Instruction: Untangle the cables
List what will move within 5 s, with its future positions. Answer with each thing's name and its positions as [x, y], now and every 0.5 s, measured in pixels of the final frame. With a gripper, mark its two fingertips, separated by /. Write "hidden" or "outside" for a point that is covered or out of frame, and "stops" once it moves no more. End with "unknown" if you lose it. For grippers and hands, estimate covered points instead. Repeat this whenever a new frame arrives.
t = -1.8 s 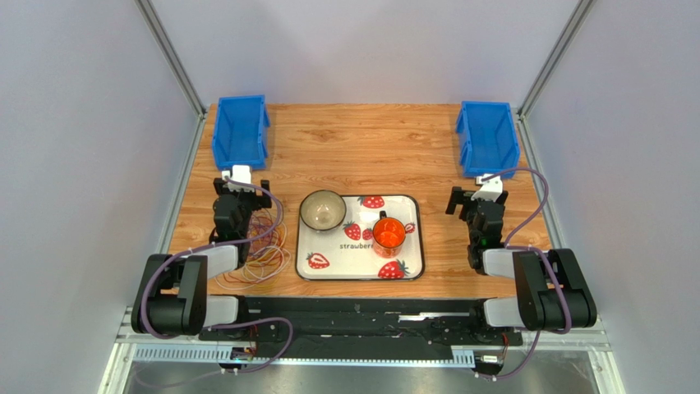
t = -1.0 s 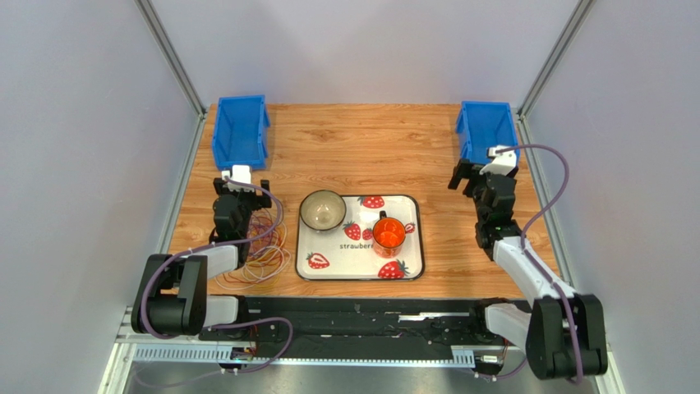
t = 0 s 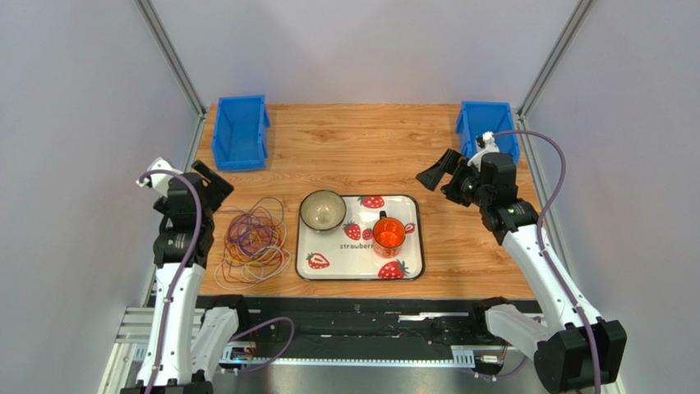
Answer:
dark blue cable: [254, 229] [254, 229] [254, 229] [254, 229] [254, 228] [253, 220] [252, 205] [256, 199] [261, 204] stops
robot's left gripper: [195, 202]/[218, 179] [222, 224]/[240, 206] [250, 218]/[268, 204] [257, 212]/[272, 201] [267, 207]/[267, 207] [254, 175]/[254, 175] [240, 150]/[240, 150] [240, 120]/[240, 120] [265, 163]/[265, 163] stops
robot's right gripper: [417, 176]/[440, 187] [416, 187]/[439, 197] [414, 191]/[438, 201] [412, 193]/[436, 202] [412, 193]/[436, 202] [408, 194]/[432, 202] [394, 193]/[417, 197] [370, 206]/[386, 196] [313, 219]/[324, 200] [276, 213]/[289, 197] [271, 209]/[274, 205]

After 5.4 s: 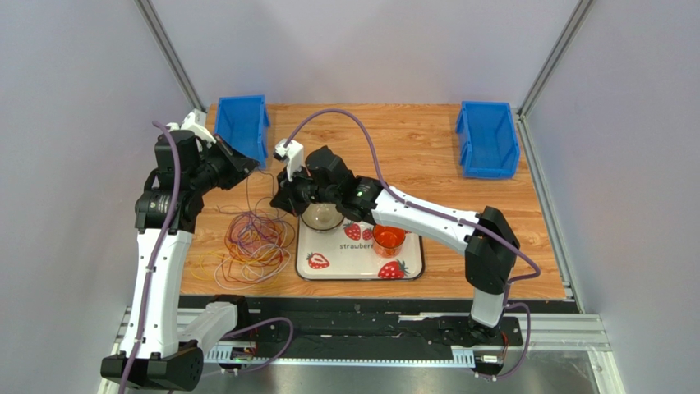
dark blue cable: [258, 210] [255, 184] [253, 164] [266, 155] [326, 114] [404, 88] [443, 79] [464, 79] [479, 84] [485, 95] [492, 106]
robot's left gripper: [258, 162]/[258, 162] [251, 215]/[268, 204] [253, 223]/[267, 213] [239, 212]/[260, 200] [233, 216]/[258, 206] [233, 215]/[256, 207] [235, 216]/[257, 207] [236, 215]/[258, 207] [245, 215]/[265, 209] [253, 222]/[274, 218] [238, 218]/[259, 212]
robot's right gripper: [271, 204]/[271, 204] [255, 140]/[255, 140] [256, 135]/[256, 135] [275, 126]/[275, 126] [346, 80]/[346, 80] [425, 49]/[425, 49] [467, 50]/[467, 50] [486, 48]/[486, 48] [511, 45]/[511, 45] [510, 57]/[510, 57] [513, 73]/[513, 73]

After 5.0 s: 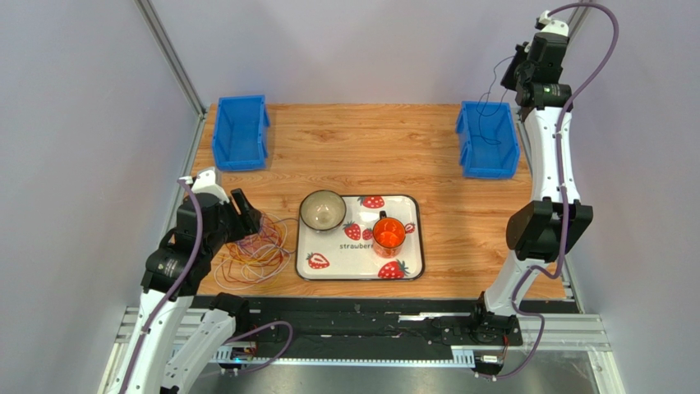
dark blue cable: [492, 107] [488, 119] [486, 132] [486, 139] stops
white cable: [258, 262] [258, 262] [258, 262] [258, 262] [258, 262] [258, 262] [258, 262] [258, 262] [258, 262] [258, 262] [256, 247]
robot's left gripper: [238, 219]/[259, 212] [238, 219]/[259, 213] [238, 219]/[259, 213] [236, 219]/[257, 212] [239, 222]/[258, 215] [253, 237]/[268, 229] [260, 260]/[270, 248] [261, 256]/[266, 243] [259, 253]/[264, 240] [260, 251]/[262, 244] [260, 239]/[260, 239]
robot's right gripper: [513, 74]/[513, 74] [505, 95]/[505, 95] [496, 98]/[513, 105] [493, 96]/[511, 105] [471, 117]/[488, 125] [426, 161]/[442, 166] [405, 177]/[421, 180] [401, 186]/[417, 189] [398, 193]/[414, 194] stops

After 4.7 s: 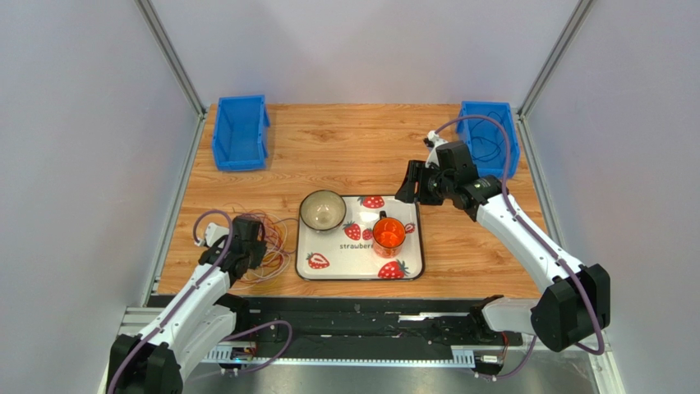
white cable: [258, 262] [254, 240] [251, 218] [246, 194] [251, 180] [247, 186] stops
robot's left gripper: [261, 250]/[261, 250] [257, 229]/[257, 229] [230, 183]/[230, 183] [206, 113]/[206, 113] [224, 85]/[224, 85] [220, 96]/[220, 96] [221, 106]/[221, 106] [215, 103]/[215, 103] [218, 95]/[218, 95] stops
robot's right gripper: [396, 197]/[411, 198] [395, 197]/[411, 198] [393, 198]/[408, 199] [385, 200]/[401, 199] [348, 190]/[359, 188] [279, 182]/[292, 185] [265, 178]/[277, 185] [293, 200]/[308, 197] [272, 200]/[284, 185] [261, 189]/[269, 179] [260, 180]/[260, 180]

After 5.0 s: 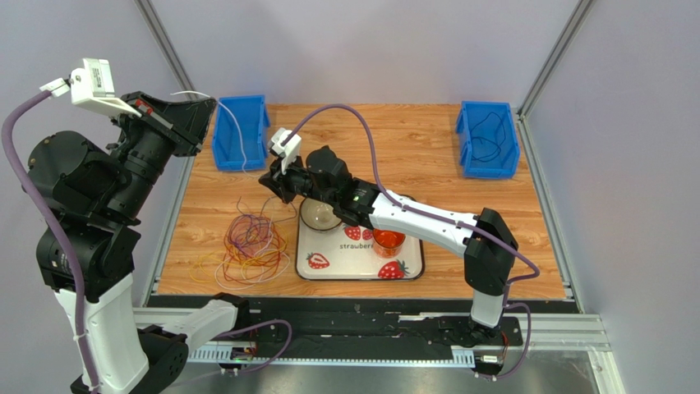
white cable: [243, 188] [232, 191] [244, 179] [261, 172] [309, 184] [339, 211] [331, 221] [323, 227] [306, 228] [289, 214] [295, 193]
robot's left gripper: [214, 96]/[214, 96] [189, 133]/[189, 133] [203, 206]/[225, 197] [215, 223]/[236, 217] [208, 190]/[226, 195] [256, 157]/[267, 169] [290, 150]/[293, 164] [294, 160]/[297, 173] [299, 163]/[301, 174] [296, 162]/[296, 162] [277, 128]/[277, 128]
robot's right gripper: [260, 180]/[260, 180] [258, 153]/[258, 153] [268, 69]/[268, 69] [293, 66]/[293, 66] [308, 99]/[308, 99] [354, 133]/[354, 133] [335, 155]/[335, 155] [320, 158]/[320, 158] [299, 150]/[299, 150] [291, 159]/[294, 146] [343, 191]/[355, 161]

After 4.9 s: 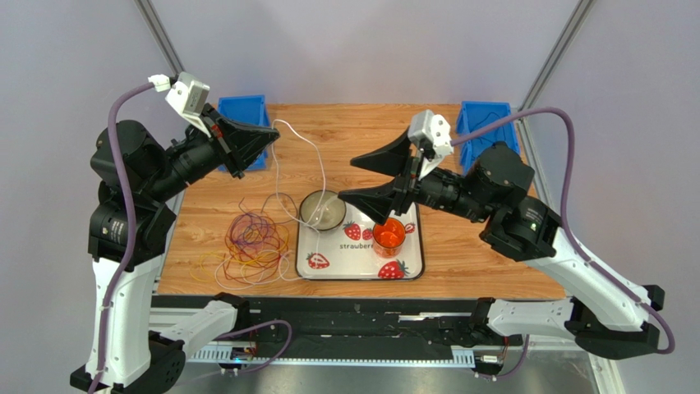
white cable: [297, 196] [280, 164] [260, 133] [241, 105] [239, 91] [238, 92] [240, 116] [241, 127] [241, 131] [242, 134] [242, 138]
robot's left gripper: [278, 130]/[278, 130] [250, 97]/[250, 97] [217, 63]/[217, 63] [186, 27]/[186, 27] [182, 8]/[182, 8] [174, 1]/[174, 1] [196, 54]/[196, 54] [201, 70]/[201, 70] [203, 82]/[203, 82] [218, 116]/[218, 116] [227, 115]/[227, 115]
robot's right gripper: [338, 192]/[350, 162] [376, 194]/[393, 175] [382, 212]/[400, 200] [374, 229]/[393, 220] [372, 242]/[390, 235] [376, 249]/[394, 242] [379, 252]/[396, 246] [379, 256]/[396, 249] [380, 263]/[396, 256] stops

